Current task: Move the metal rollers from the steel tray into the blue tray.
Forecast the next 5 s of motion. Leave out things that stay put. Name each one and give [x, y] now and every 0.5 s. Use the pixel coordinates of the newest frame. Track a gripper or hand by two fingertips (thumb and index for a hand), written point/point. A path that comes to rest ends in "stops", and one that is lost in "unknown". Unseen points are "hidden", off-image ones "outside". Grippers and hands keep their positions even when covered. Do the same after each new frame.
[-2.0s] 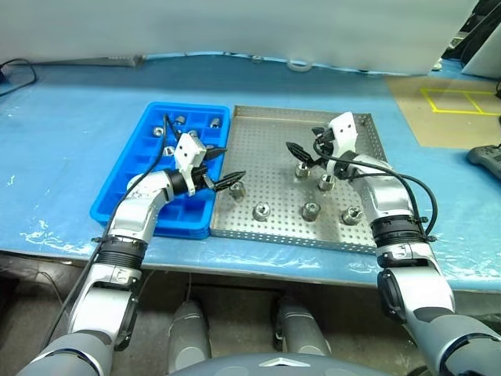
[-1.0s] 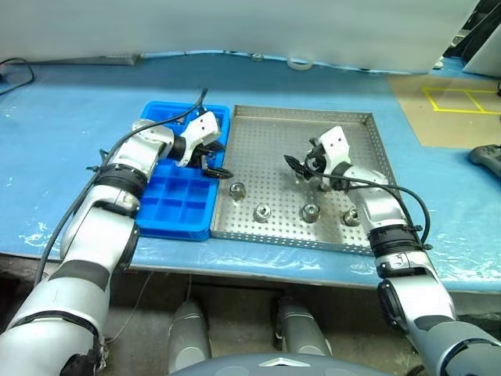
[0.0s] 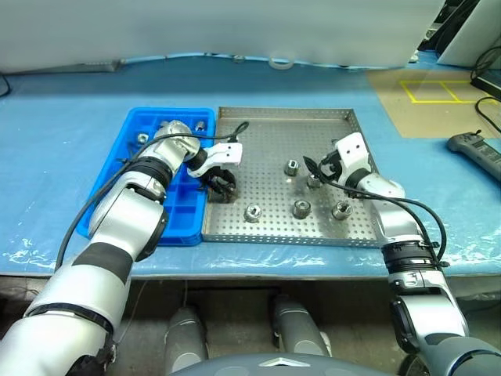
metal roller: [227, 190] [225, 113] [115, 114] [134, 152] hidden hidden [109, 186] [106, 187] hidden hidden hidden
metal roller: [252, 213] [252, 213] [258, 214] [261, 214] [263, 213] [260, 209] [257, 204] [240, 165] [195, 161] [157, 174] hidden
metal roller: [291, 168] [290, 168] hidden hidden hidden hidden [278, 165] [275, 164] hidden hidden hidden
metal roller: [314, 180] [314, 180] hidden hidden hidden hidden [302, 176] [300, 175] hidden hidden hidden
metal roller: [301, 209] [301, 210] [305, 212] [309, 212] [312, 212] [303, 210] [294, 208] [292, 206] [300, 209] [305, 211] [305, 211]
metal roller: [341, 210] [342, 211] [346, 215] hidden hidden hidden [330, 205] [328, 204] hidden hidden hidden
blue compartment tray: [152, 174] [149, 175] [159, 172] [163, 171] [166, 170] [154, 175] [141, 179] [138, 181] [149, 176] [157, 172] [157, 172]
left gripper: [234, 181]/[232, 195] [220, 105]/[233, 114] [107, 112]/[124, 111] [125, 150]/[142, 150] [160, 114]/[193, 127] [204, 148]/[224, 161] [248, 182]/[255, 195] [243, 160]/[248, 169] [192, 160]/[203, 164] [149, 168]/[170, 167] [143, 165]/[170, 165]
right gripper: [303, 156]/[330, 142] [290, 158]/[316, 143] [268, 162]/[292, 144] [270, 171]/[292, 153] [272, 167]/[295, 150] [285, 159]/[310, 144] [297, 151]/[325, 139] [293, 150]/[321, 137] [276, 155]/[302, 140] [264, 159]/[287, 142] [270, 156]/[293, 140]

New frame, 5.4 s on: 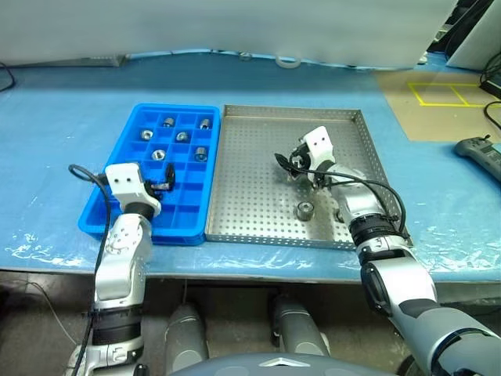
metal roller: hidden hidden [111, 179] [88, 193] [75, 202] [74, 204] [80, 199] hidden hidden hidden [138, 164]
metal roller: hidden hidden [133, 199] [113, 211] [103, 219] [101, 221] [118, 210] [159, 187] hidden hidden hidden
metal roller: [295, 172] [290, 169] [281, 165] [261, 161] [247, 158] [233, 150] [172, 131] [153, 161] [177, 155] [182, 154] hidden
metal roller: [319, 182] [314, 179] [305, 176] [285, 170] [275, 167] [277, 168] [283, 170] hidden hidden hidden [326, 181]
metal roller: [305, 211] [300, 209] [293, 206] [276, 201] [268, 198] [268, 199] [282, 202] [315, 209] stops
metal roller: [344, 214] [340, 210] [333, 205] [315, 196] [305, 191] [305, 192] [312, 195] hidden hidden hidden [355, 213]
blue compartment tray: [157, 172] [150, 175] [141, 179] [116, 191] [105, 198] [103, 201] [122, 191] [169, 168] stops
left gripper: [137, 164]/[171, 163] [192, 149]/[221, 154] [248, 152]/[270, 157] [262, 154]/[284, 158] [245, 155]/[261, 159] [229, 146]/[245, 147] [163, 128]/[184, 126] [144, 156]/[166, 158] [169, 151]/[190, 154] [178, 148]/[200, 153] [197, 134]/[221, 148]
right gripper: [275, 154]/[299, 139] [294, 143]/[320, 133] [318, 134]/[346, 128] [322, 139]/[352, 134] [329, 139]/[360, 133] [321, 142]/[352, 136] [279, 141]/[305, 132] [255, 149]/[278, 136] [270, 150]/[294, 138] [279, 153]/[303, 140] [309, 167]/[332, 152]

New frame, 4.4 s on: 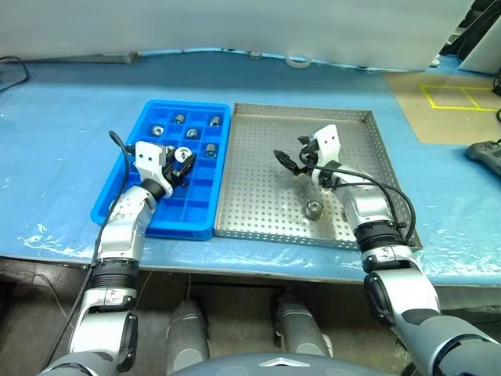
metal roller: hidden [138, 164] hidden [143, 163] [143, 163] [143, 163] hidden hidden [131, 167] [137, 164] [149, 159]
metal roller: hidden hidden [152, 187] [158, 185] [161, 183] [160, 184] [158, 184] [156, 185] hidden [156, 184] [166, 180]
metal roller: [182, 154] hidden [175, 168] [184, 167] [189, 166] [188, 166] hidden hidden hidden [183, 167] [193, 164]
metal roller: hidden [326, 181] [314, 169] [255, 159] [217, 160] [209, 169] [205, 181] [200, 190] [196, 191] [195, 192] hidden
metal roller: [314, 210] [313, 209] [310, 208] [312, 210] [314, 212] [313, 212] [311, 211] [309, 209] [267, 179] [197, 155] [179, 194]
left gripper: [174, 150]/[196, 154] [193, 136]/[216, 149] [185, 122]/[211, 140] [134, 106]/[167, 117] [108, 99]/[144, 103] [126, 106]/[160, 113] [160, 117]/[188, 129] [189, 128]/[213, 146] [157, 123]/[186, 135] [80, 113]/[119, 115] [45, 136]/[88, 132]
right gripper: [273, 150]/[297, 138] [303, 164]/[327, 150] [302, 164]/[317, 153] [246, 162]/[252, 150] [209, 165]/[212, 150] [219, 174]/[224, 158] [256, 187]/[264, 169] [289, 202]/[297, 184] [257, 187]/[263, 171] [187, 165]/[192, 146] [173, 206]/[176, 185]

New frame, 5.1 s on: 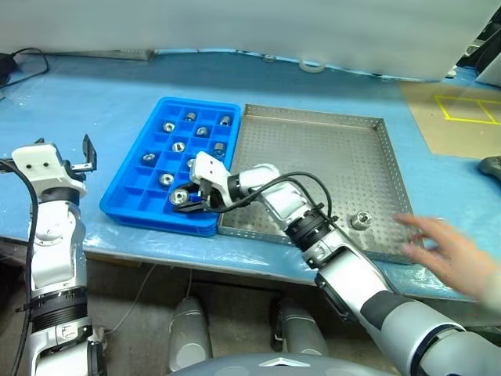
metal roller: [149, 159] [151, 158] [152, 157] [137, 167] [124, 176] [111, 181] hidden hidden hidden hidden [138, 160]
metal roller: [166, 180] [168, 180] [171, 179] hidden hidden [126, 201] hidden [144, 183] [134, 187] [132, 187] [140, 184]
metal roller: [193, 164] hidden hidden hidden hidden hidden [182, 168] [178, 167] [168, 171] [165, 172] [174, 169]
metal roller: [179, 197] [182, 204] [181, 204] hidden hidden hidden [160, 208] [150, 210] [137, 214] [136, 213] [146, 209]
metal roller: [361, 221] [300, 187] hidden hidden [229, 182] [223, 181] [246, 183] [256, 184] [248, 182] [242, 182] [246, 180]
blue compartment tray: [177, 164] [179, 164] [179, 165] [163, 171] [148, 177] [136, 182] [158, 172] [160, 168] [149, 172] [147, 172] [156, 169]
left gripper: [42, 138]/[86, 134] [52, 156]/[94, 150] [125, 151]/[160, 155] [182, 162]/[206, 169] [232, 174]/[246, 181] [204, 149]/[211, 148] [165, 144]/[175, 138] [138, 130]/[157, 129] [137, 109]/[157, 112] [129, 111]/[150, 113] [105, 117]/[128, 118]
right gripper: [173, 209]/[176, 188] [165, 221]/[169, 190] [179, 190]/[190, 161] [227, 174]/[243, 152] [268, 160]/[289, 145] [262, 163]/[282, 148] [229, 170]/[245, 149] [222, 173]/[236, 152] [235, 189]/[248, 173] [234, 183]/[243, 173] [223, 173]/[233, 162]
human right hand: [403, 249]/[395, 218] [308, 201]/[302, 181] [265, 184]/[260, 168] outside outside outside outside outside outside outside outside

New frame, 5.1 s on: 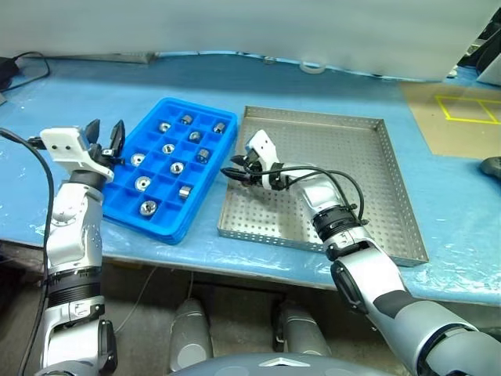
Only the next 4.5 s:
metal roller: [138, 160] hidden hidden [129, 162] [152, 154] [163, 150] hidden hidden hidden [132, 158]
metal roller: [142, 183] [135, 187] [137, 186] [136, 186] [155, 178] [165, 174] hidden hidden [213, 158] hidden
metal roller: [185, 192] [179, 193] [180, 193] [178, 193] [196, 189] [205, 187] hidden hidden [223, 183] [182, 190]
metal roller: [148, 208] [141, 212] [142, 211] [141, 211] [159, 203] [181, 195] [208, 186] [224, 182] [187, 191] [146, 206]
metal roller: [247, 179] [240, 178] [232, 186] [215, 147] [170, 158] [179, 155] [186, 158] [195, 159] [151, 176] [100, 197]
blue compartment tray: [158, 168] [150, 171] [152, 170] [150, 171] [173, 164] [200, 159] [233, 154] [253, 153] [207, 158] [156, 167]
left gripper: [99, 119]/[122, 120] [121, 117]/[142, 119] [121, 122]/[141, 125] [65, 122]/[89, 119] [19, 153]/[40, 146] [0, 204]/[9, 196] [0, 239]/[0, 230] [0, 239]/[0, 230] [86, 141]/[113, 140] [168, 117]/[186, 120]
right gripper: [220, 170]/[230, 159] [240, 179]/[250, 167] [223, 190]/[233, 177] [206, 151]/[216, 140] [161, 163]/[172, 149] [170, 159]/[183, 147] [177, 160]/[190, 146] [182, 155]/[195, 139] [203, 120]/[224, 108] [256, 98]/[276, 88]

